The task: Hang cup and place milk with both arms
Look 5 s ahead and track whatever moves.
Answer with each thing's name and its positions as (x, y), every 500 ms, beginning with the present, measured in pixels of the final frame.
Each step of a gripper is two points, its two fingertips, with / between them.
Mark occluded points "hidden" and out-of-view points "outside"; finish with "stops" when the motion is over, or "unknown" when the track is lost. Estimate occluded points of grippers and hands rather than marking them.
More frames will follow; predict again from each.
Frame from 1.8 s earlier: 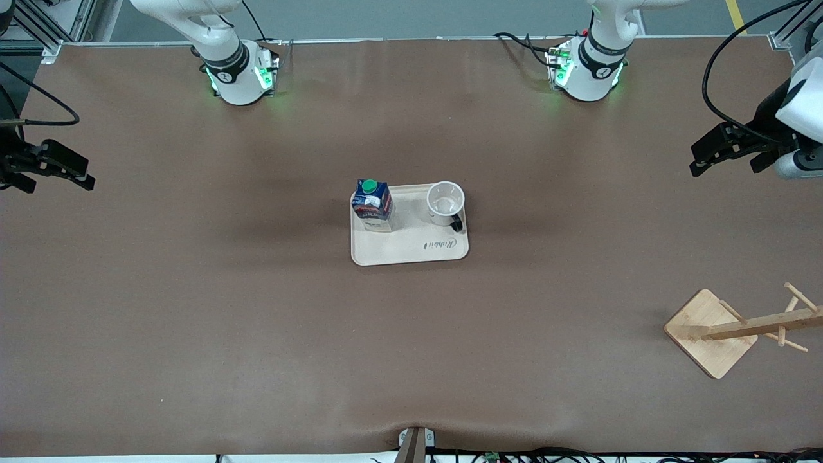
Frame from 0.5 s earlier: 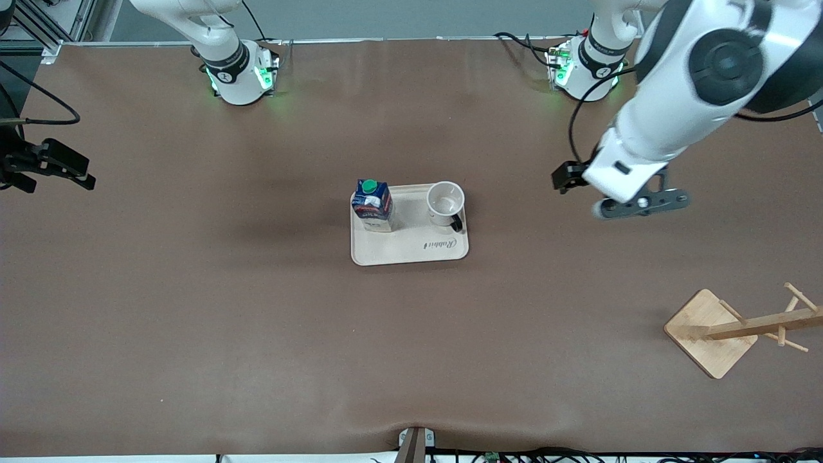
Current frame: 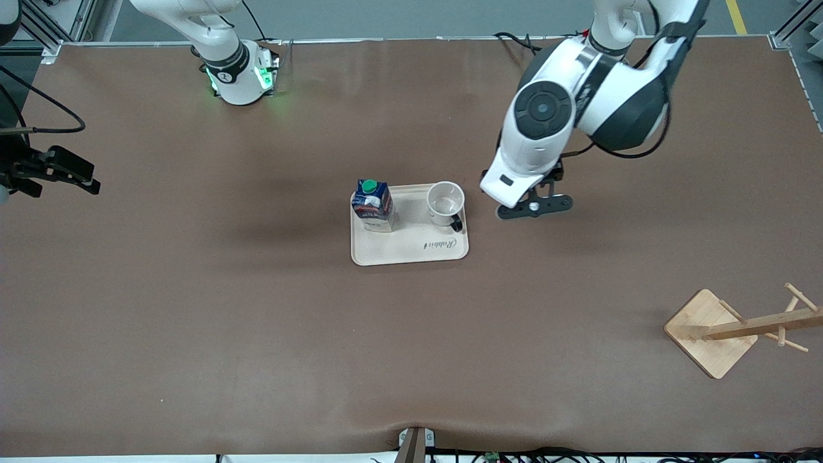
white smiley cup: (446, 205) (446, 205) (445, 205) (445, 206) (438, 209) (457, 221) (541, 221) (632, 219) (702, 223) (739, 238) (775, 253)
robot's left gripper: (497, 189)/(540, 182) (463, 188)/(499, 177) (443, 198)/(474, 184) (447, 197)/(465, 188) (451, 198)/(453, 197) (470, 212)/(472, 211) (560, 208)/(563, 207) (658, 214)/(661, 214) (739, 223)/(742, 224) (782, 249)/(786, 250) (810, 258)/(814, 259)
robot's right gripper: (42, 192)/(96, 189) (48, 196)/(101, 194) (67, 208)/(117, 205) (117, 232)/(163, 227) (126, 247)/(170, 242) (156, 251)/(196, 245) (234, 249)/(272, 244) (317, 214)/(356, 215) (338, 196)/(376, 198) (348, 199)/(386, 203) (356, 201)/(387, 204)

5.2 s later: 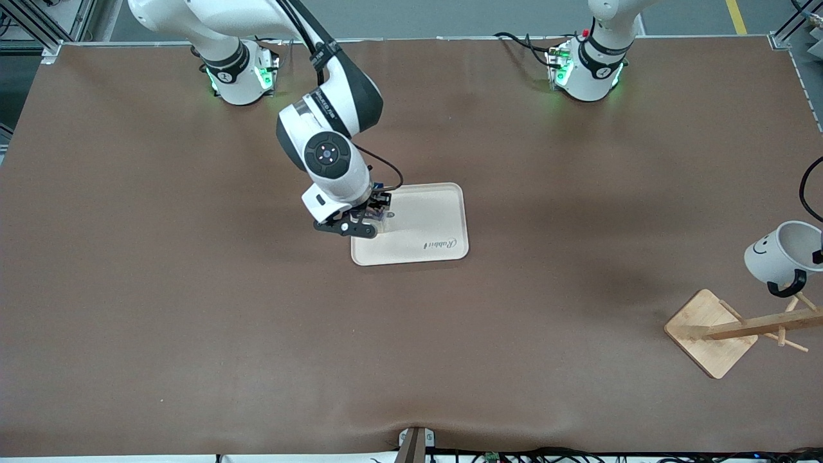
white smiley cup: (783, 256) (782, 264) (783, 269) (776, 286) (772, 296) (769, 301) (768, 305) (768, 303) (768, 302) stops
blue milk carton: (368, 206) (332, 202) (232, 221) (184, 224) (166, 225) (169, 224) (171, 223) (172, 222) (172, 220) stops
robot's left gripper: (818, 260)/(822, 261) (816, 268)/(820, 269) (816, 272)/(822, 273) (797, 269)/outside (767, 238)/(817, 247) (736, 201)/(788, 202) (728, 202)/(782, 202) (724, 200)/(779, 201) (720, 183)/(779, 184) (698, 159)/(757, 157) (680, 141)/(738, 138)
robot's right gripper: (352, 204)/(378, 207) (313, 201)/(338, 208) (198, 224)/(224, 229) (130, 223)/(154, 228) (140, 228)/(162, 232) (141, 225)/(163, 229) (139, 226)/(166, 230) (135, 226)/(170, 232) (134, 227)/(169, 232) (125, 237)/(162, 241) (110, 232)/(152, 234)

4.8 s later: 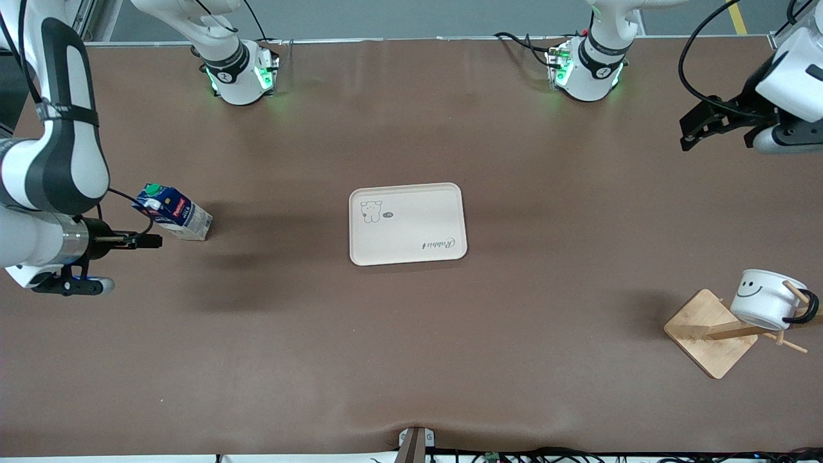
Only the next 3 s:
robot's left gripper: (685, 146)/(744, 143) (682, 143)/(739, 139) (702, 148)/(759, 142) (704, 148)/(762, 143) stops
robot's right gripper: (118, 239)/(158, 241) (98, 217)/(143, 216) (17, 159)/(68, 165) (17, 144)/(65, 154) (29, 163)/(76, 172) (24, 167)/(71, 177) (19, 167)/(65, 177)

